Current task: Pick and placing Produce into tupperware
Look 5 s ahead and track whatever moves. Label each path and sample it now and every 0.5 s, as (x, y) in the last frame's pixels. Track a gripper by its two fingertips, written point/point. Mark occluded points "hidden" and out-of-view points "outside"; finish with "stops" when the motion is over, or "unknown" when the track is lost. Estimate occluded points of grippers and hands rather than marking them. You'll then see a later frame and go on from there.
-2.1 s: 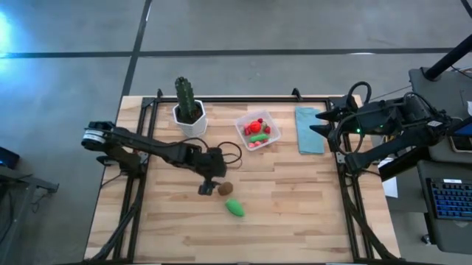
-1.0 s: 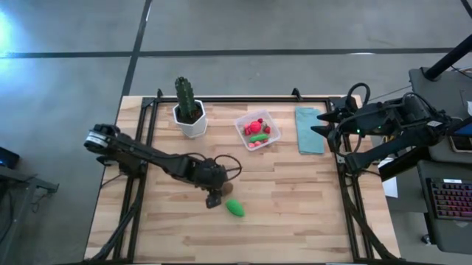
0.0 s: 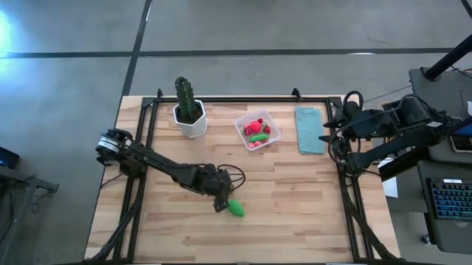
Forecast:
robot's left gripper: (225, 185)/(229, 196) (227, 186)/(231, 197) (228, 185)/(232, 196) (231, 182)/(235, 193) (232, 182)/(236, 192) (248, 161)/(253, 170) (252, 119)/(259, 126) (254, 123)/(263, 132) (247, 161)/(244, 178) (243, 195)/(235, 210) (241, 201)/(233, 215)

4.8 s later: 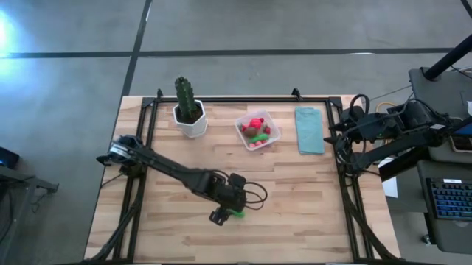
green toy mango: (235, 208) (235, 208) (235, 208) (235, 207) (237, 205) (247, 188) (253, 147) (255, 120) (263, 133) (264, 137) (264, 137)
robot's left gripper: (243, 198)/(235, 213) (240, 202)/(232, 217) (241, 200)/(234, 215) (240, 200)/(233, 214) (241, 200)/(237, 212) (245, 196)/(242, 207) (251, 127)/(257, 135) (253, 122)/(258, 129) (253, 120)/(261, 131) (258, 136)/(262, 149) (240, 146)/(238, 160)
robot's right gripper: (323, 139)/(328, 130) (323, 139)/(328, 129) (323, 139)/(328, 129) (323, 139)/(328, 129) (323, 139)/(328, 129) (323, 139)/(328, 129) (323, 139)/(328, 129) (323, 139)/(328, 129) (323, 139)/(328, 129) (324, 139)/(329, 130) (323, 153)/(321, 142)

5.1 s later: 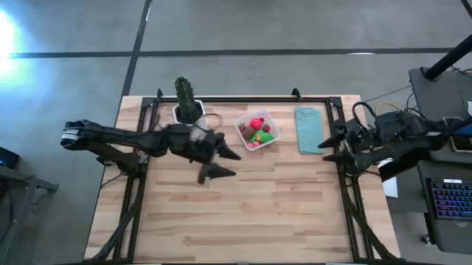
robot's left gripper: (237, 152)/(232, 166) (195, 143)/(187, 157) (177, 145)/(169, 159) (182, 153)/(174, 165) (187, 160)/(182, 170) (189, 161)/(184, 171) stops
robot's right gripper: (322, 158)/(318, 147) (344, 150)/(338, 138) (339, 140)/(337, 130) (329, 153)/(325, 141) (316, 158)/(312, 146) (307, 167)/(304, 155) (308, 179)/(302, 168) stops

